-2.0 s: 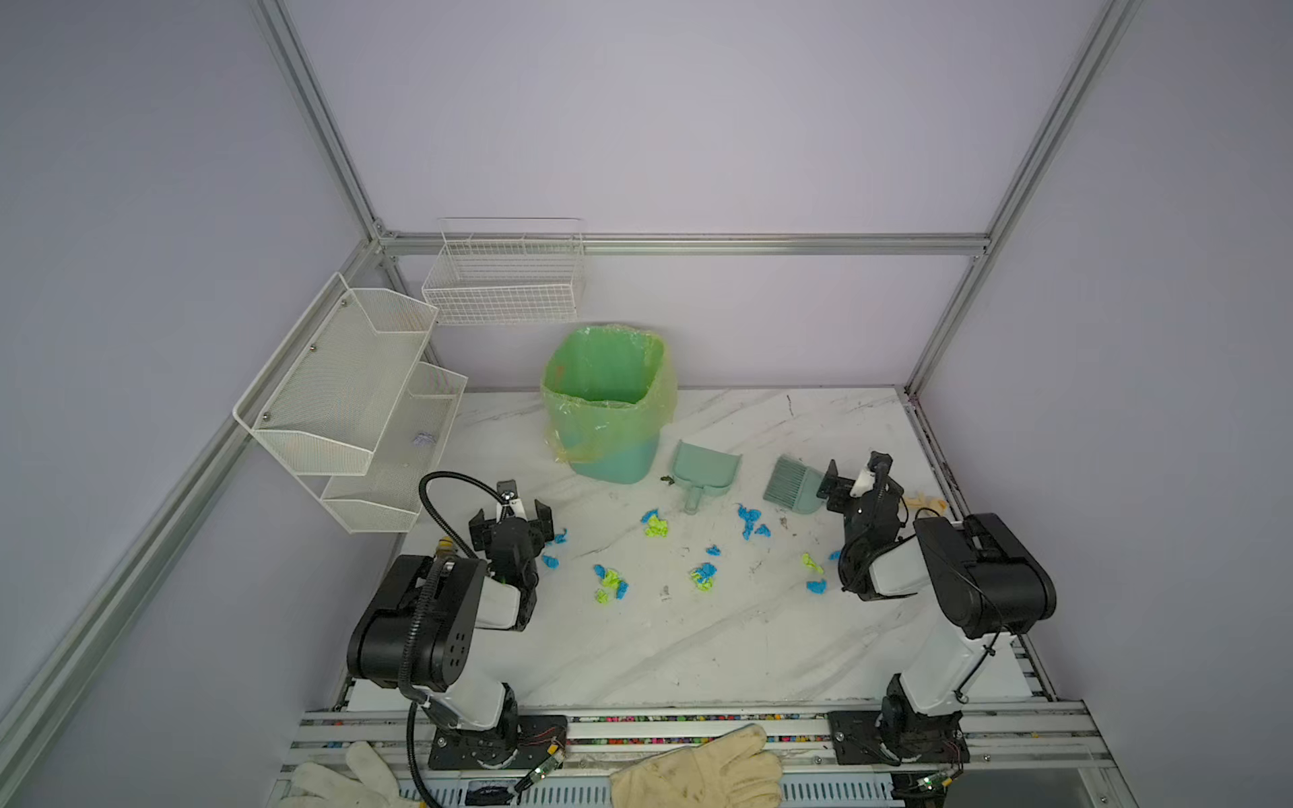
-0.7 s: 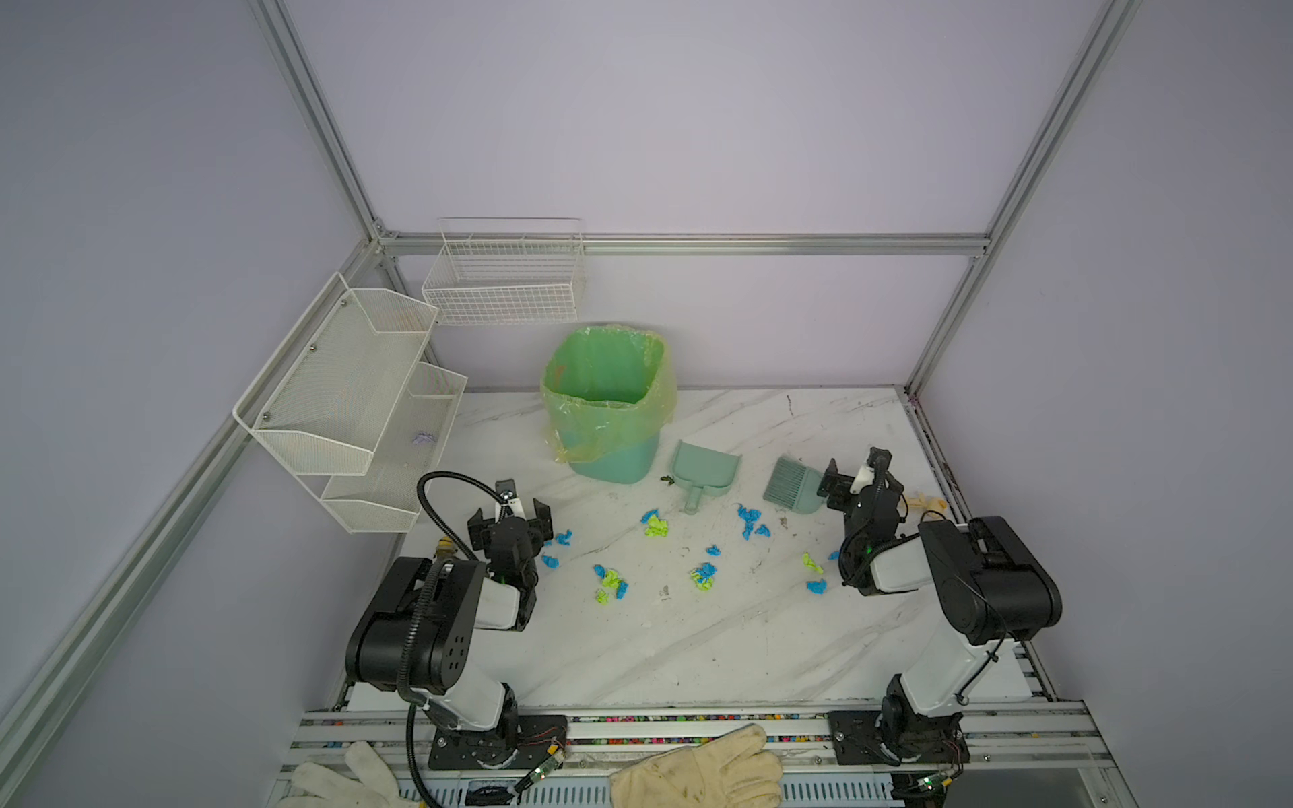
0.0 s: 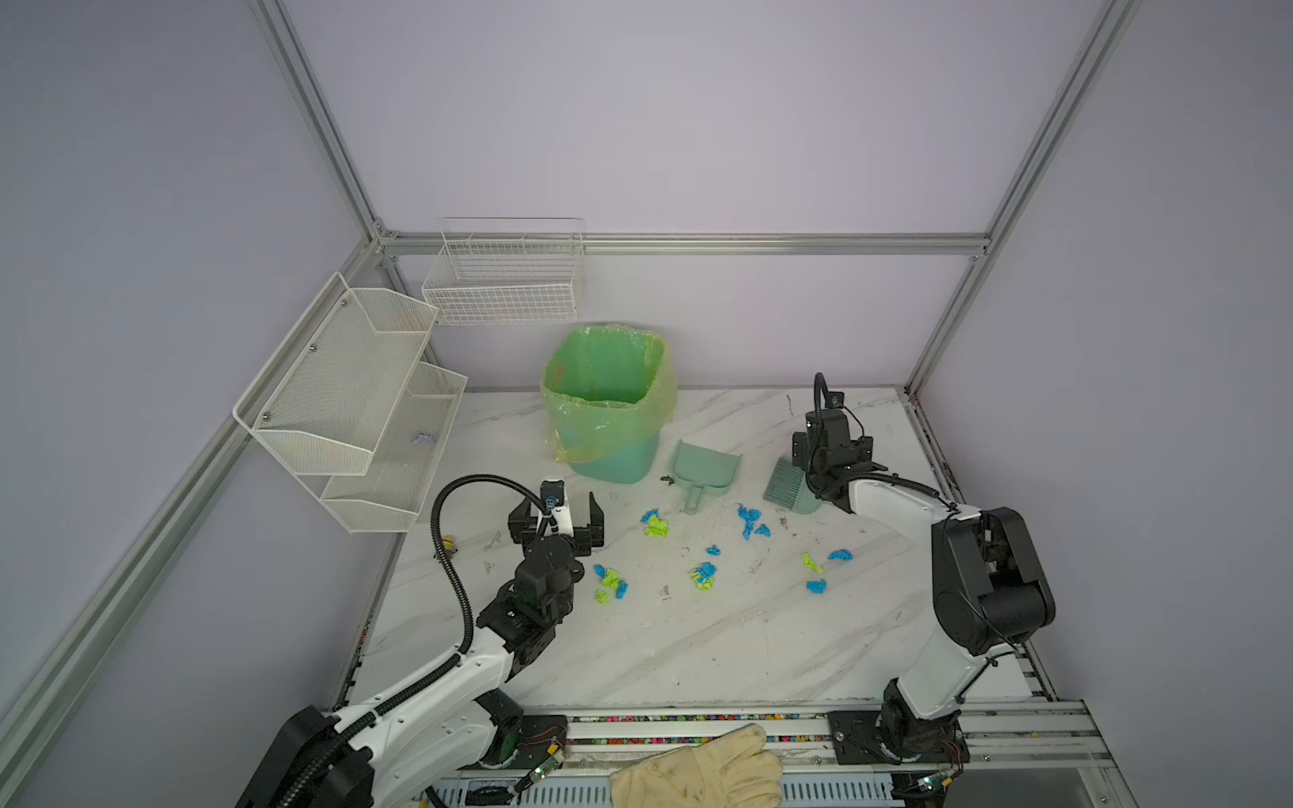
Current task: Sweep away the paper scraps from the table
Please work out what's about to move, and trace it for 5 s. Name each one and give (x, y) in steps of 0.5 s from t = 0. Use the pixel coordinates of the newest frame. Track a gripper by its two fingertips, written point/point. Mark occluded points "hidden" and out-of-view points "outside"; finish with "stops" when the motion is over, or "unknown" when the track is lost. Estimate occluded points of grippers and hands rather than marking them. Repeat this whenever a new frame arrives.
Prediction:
green hand brush: (802, 493) (802, 493) (802, 493) (801, 493) (800, 492) (799, 489) (798, 486) (793, 485) (779, 483) (775, 472) (782, 451)
robot's left gripper: (532, 494)/(589, 493) (616, 520)/(670, 540) (633, 526)/(686, 546) (633, 524)/(687, 544) (647, 519)/(700, 541) (654, 513)/(706, 538) (652, 510)/(706, 534) (652, 511)/(705, 535) (657, 517)/(709, 541) (662, 513)/(714, 528) (678, 490)/(728, 495)
robot's right gripper: (809, 440)/(858, 443) (790, 485)/(837, 484) (776, 491)/(820, 489) (764, 464)/(806, 463) (774, 450)/(815, 453) (787, 497)/(831, 502) (798, 510)/(843, 515) (795, 508)/(823, 512) (776, 502)/(790, 503) (778, 502)/(788, 503) (784, 468)/(794, 469)

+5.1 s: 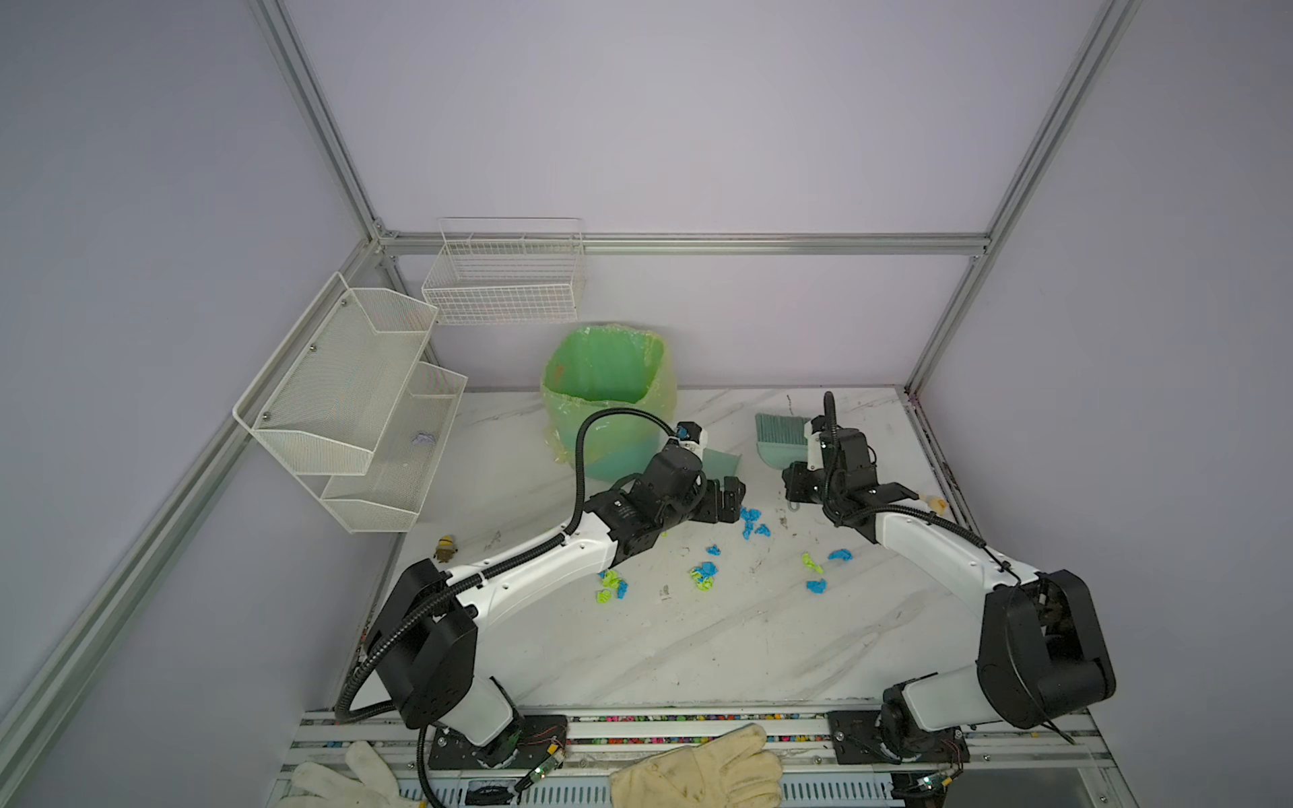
green hand brush: (784, 446) (784, 444) (782, 446) (786, 444) (741, 396) (747, 390) (750, 381) (750, 379) (750, 378) (771, 383) (799, 390)
robot's left gripper: (695, 484)/(744, 489) (737, 473)/(779, 477) (749, 458)/(776, 458) (772, 452)/(774, 452) (733, 408)/(735, 407) (737, 405)/(739, 404) (739, 402)/(740, 401) (739, 399)/(740, 398) (739, 398)/(740, 397) (721, 429)/(737, 417) (674, 461)/(720, 457)
robot's right gripper: (783, 474)/(793, 475) (781, 473)/(790, 473) (781, 477)/(790, 477) (779, 479)/(789, 479) (760, 473)/(781, 483) (768, 448)/(767, 461) (773, 437)/(768, 444) (773, 435)/(770, 439) (769, 433)/(768, 435) (794, 436)/(793, 437) (825, 425)/(828, 426)

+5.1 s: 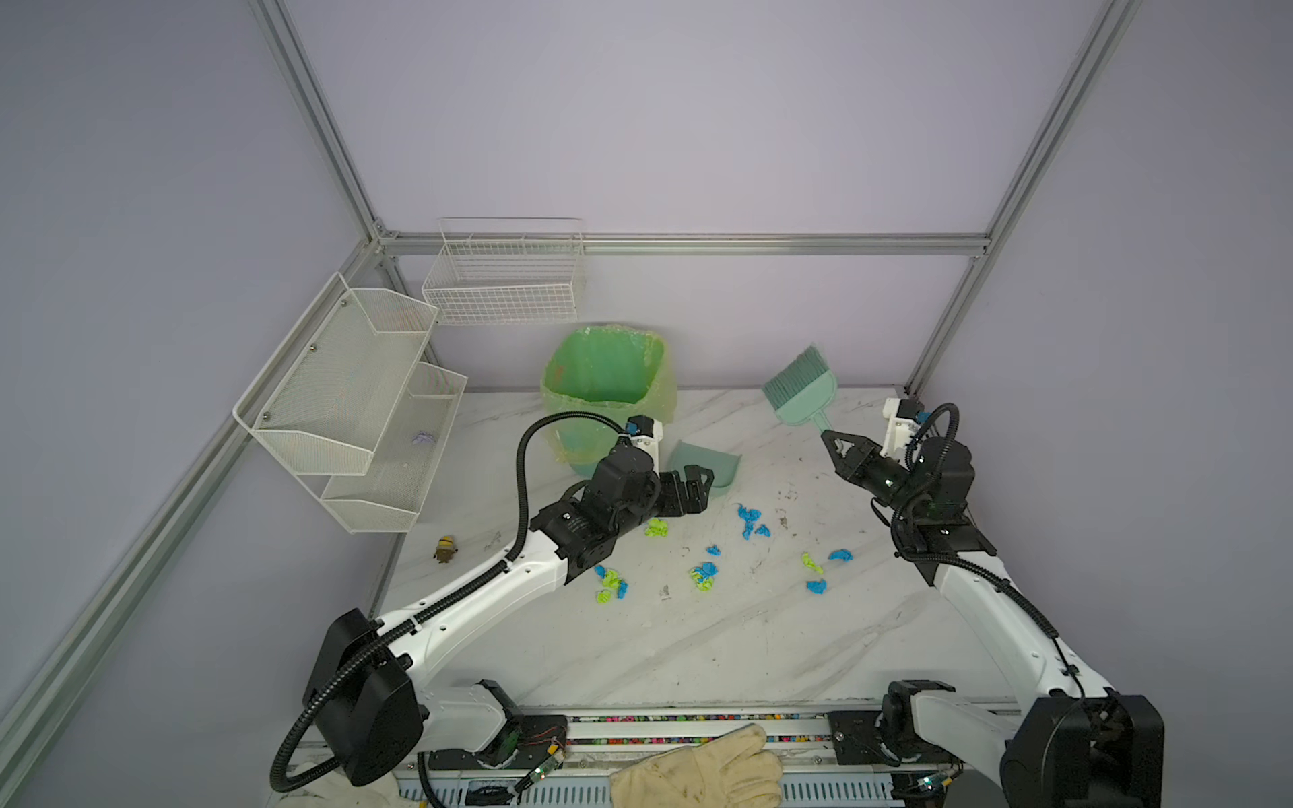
green hand brush: (804, 392) (807, 414) stops
robot's left gripper: (665, 477)/(713, 475) (667, 518)/(714, 530) (688, 487)/(716, 495) (683, 493)/(702, 499) (683, 494)/(696, 498) (685, 493)/(696, 497) (686, 493)/(691, 495) (680, 491)/(695, 497) (674, 486)/(703, 495) (684, 488)/(712, 494) (688, 496)/(713, 502)

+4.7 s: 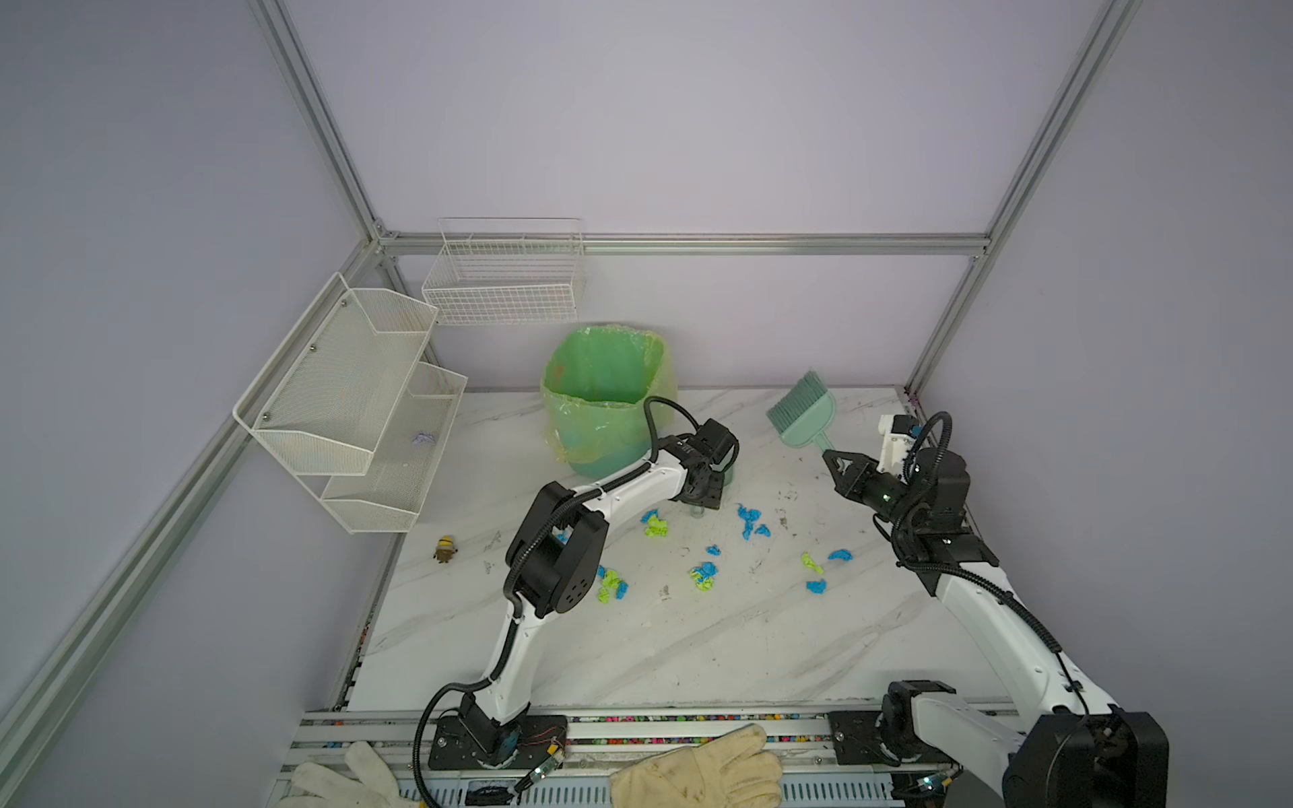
green hand brush: (804, 416) (804, 416) (803, 416) (802, 416) (809, 416) (849, 392) (887, 451) (881, 502) (852, 520) (843, 530) (818, 538)
green dustpan: (703, 473) (703, 473) (703, 473) (703, 473) (710, 465) (729, 453) (746, 515) (769, 566) (780, 605) stops
robot's left gripper: (687, 491)/(713, 496) (688, 500)/(711, 505) (689, 501)/(706, 504) (692, 501)/(703, 503) (699, 492)/(710, 494) (695, 489)/(708, 493) (699, 549)/(710, 556) (719, 591)/(729, 600) (727, 626)/(736, 637) stops
robot's right gripper: (825, 454)/(828, 455) (825, 454)/(828, 455) (824, 454)/(828, 455) (824, 454)/(827, 455) (827, 455)/(830, 457) (862, 423)/(867, 426) (894, 462)/(901, 464) (882, 510)/(889, 511) (854, 525)/(860, 525) (844, 536)/(851, 535) (824, 552)/(830, 551)

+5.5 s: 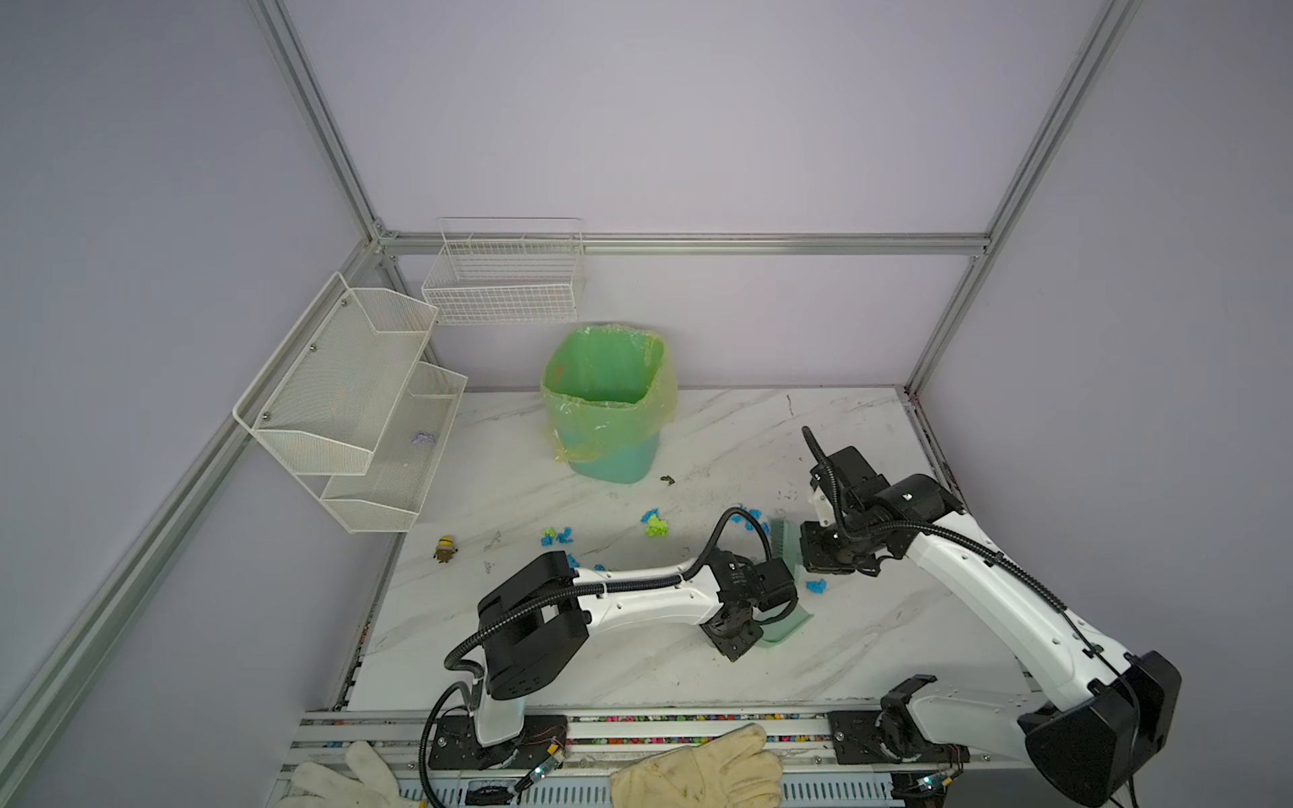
green hand brush: (794, 545) (823, 539) (813, 544) (794, 551) (792, 525) (787, 530) (793, 533) (843, 489) (880, 432) hidden (854, 421)
green dustpan: (774, 610) (774, 610) (775, 607) (776, 604) (774, 601) (774, 599) (774, 597) (782, 583) (784, 530) (770, 476) (756, 421)
robot's left gripper: (722, 630)/(731, 640) (721, 628)/(730, 639) (723, 625)/(732, 636) (726, 622)/(734, 633) (724, 620)/(733, 631) (723, 618)/(732, 628) (723, 617)/(732, 627) (733, 606)/(742, 616) (743, 558)/(754, 566) (732, 518)/(744, 524) (723, 464)/(736, 468)
robot's right gripper: (805, 563)/(811, 564) (830, 547)/(836, 549) (844, 581)/(851, 582) (805, 571)/(811, 571) (810, 540)/(816, 541) (796, 549)/(802, 550) (805, 560)/(811, 561) (851, 518)/(858, 520) (886, 457)/(893, 459) (880, 453)/(886, 455) (853, 450)/(859, 452)

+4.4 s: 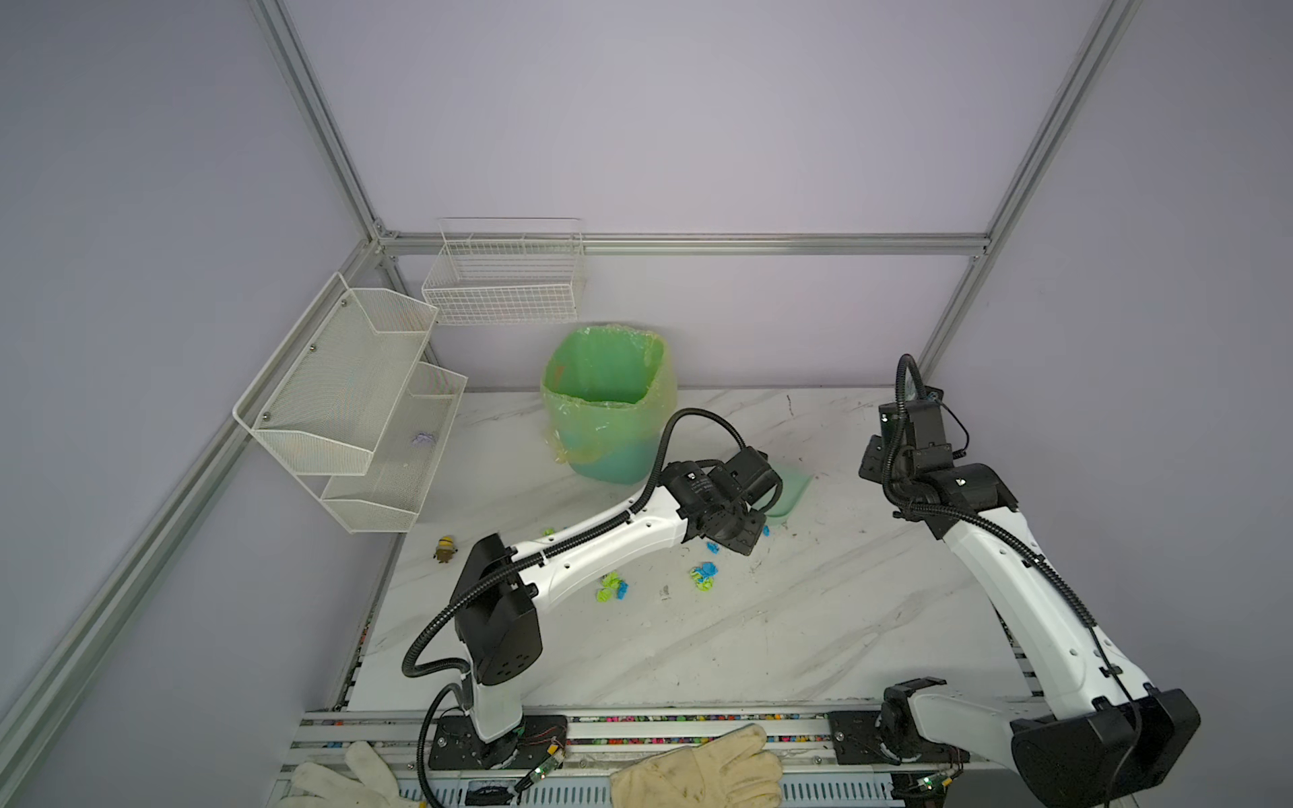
green hand brush: hidden (855, 422) (853, 416) (847, 418) (840, 418) (840, 418) (839, 418) (835, 419) (818, 423) (806, 427) (796, 434)
green dustpan: (772, 487) (762, 430) (733, 386) (682, 348) (644, 347) (638, 351) (634, 353) (629, 358) (641, 371) (677, 412) (700, 438)
lime green paper scrap: hidden hidden hidden (651, 347) (636, 366) (624, 366) hidden hidden hidden hidden hidden
robot's left gripper: (733, 526)/(745, 532) (727, 476)/(740, 480) (712, 431)/(724, 433) (677, 393)/(688, 390) (650, 395)/(657, 388) (643, 392)/(646, 383) (639, 385)/(637, 375) (637, 403)/(638, 393) (644, 416)/(650, 409) (670, 462)/(679, 459) (688, 493)/(700, 493)
robot's right gripper: (888, 452)/(895, 454) (854, 449)/(860, 451) (854, 448)/(860, 450) (850, 450)/(855, 452) (847, 450)/(852, 452) (846, 450)/(852, 452) (846, 450)/(852, 452) (842, 451)/(848, 452) (829, 453)/(834, 455) (818, 456)/(823, 458) (813, 460)/(818, 461)

